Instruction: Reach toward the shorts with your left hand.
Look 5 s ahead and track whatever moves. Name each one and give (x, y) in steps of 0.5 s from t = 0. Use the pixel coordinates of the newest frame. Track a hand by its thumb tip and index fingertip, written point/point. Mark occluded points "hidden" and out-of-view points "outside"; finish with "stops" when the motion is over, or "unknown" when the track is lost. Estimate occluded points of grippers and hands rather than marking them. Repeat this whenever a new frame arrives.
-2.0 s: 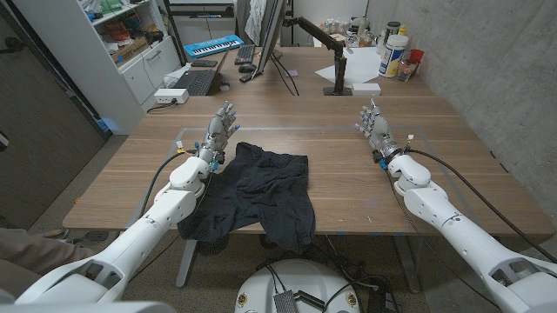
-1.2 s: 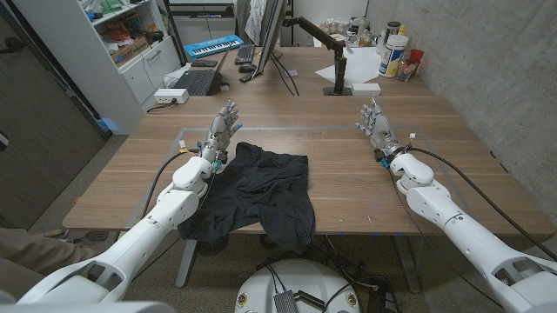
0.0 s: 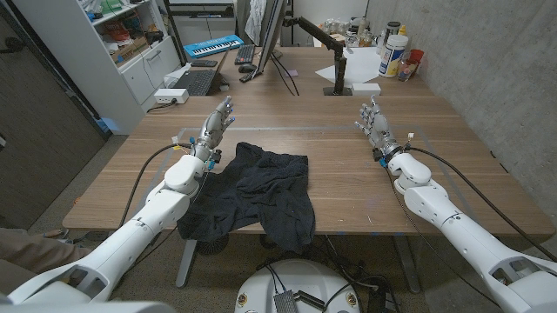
left robot hand: (234, 118)/(231, 97) (232, 117)/(231, 95) (228, 115)/(230, 96) (233, 101)/(229, 93) (238, 99)/(233, 90) (243, 100)/(239, 86) (250, 106)/(246, 90) (257, 112)/(254, 94) (264, 119)/(263, 99) (265, 125)/(267, 103) (263, 129)/(266, 107)

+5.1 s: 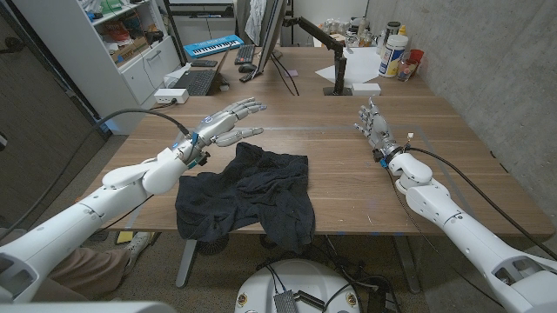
left robot hand: (263, 130)/(266, 107) (266, 139)/(271, 116) (270, 148)/(277, 125) (270, 155)/(279, 131) (269, 160)/(277, 135) (267, 163)/(277, 138) (266, 166)/(277, 140) (266, 167)/(276, 142) (265, 170)/(275, 143) (261, 174)/(272, 146) (259, 176)/(268, 148)

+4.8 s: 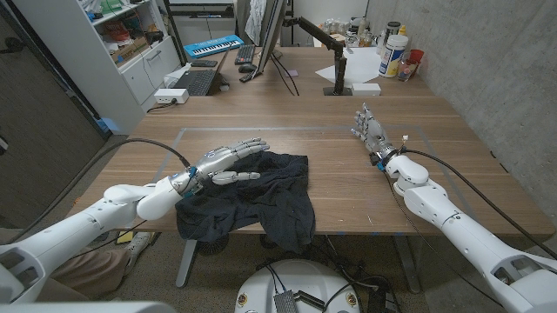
left robot hand: (259, 176)/(269, 147) (258, 177)/(267, 149) (258, 179)/(269, 152) (260, 180)/(270, 153) (261, 181)/(271, 154) (262, 183)/(272, 156) (263, 186)/(274, 159) (264, 189)/(275, 162) (264, 193)/(276, 165) (263, 195)/(276, 168) (263, 197)/(276, 170)

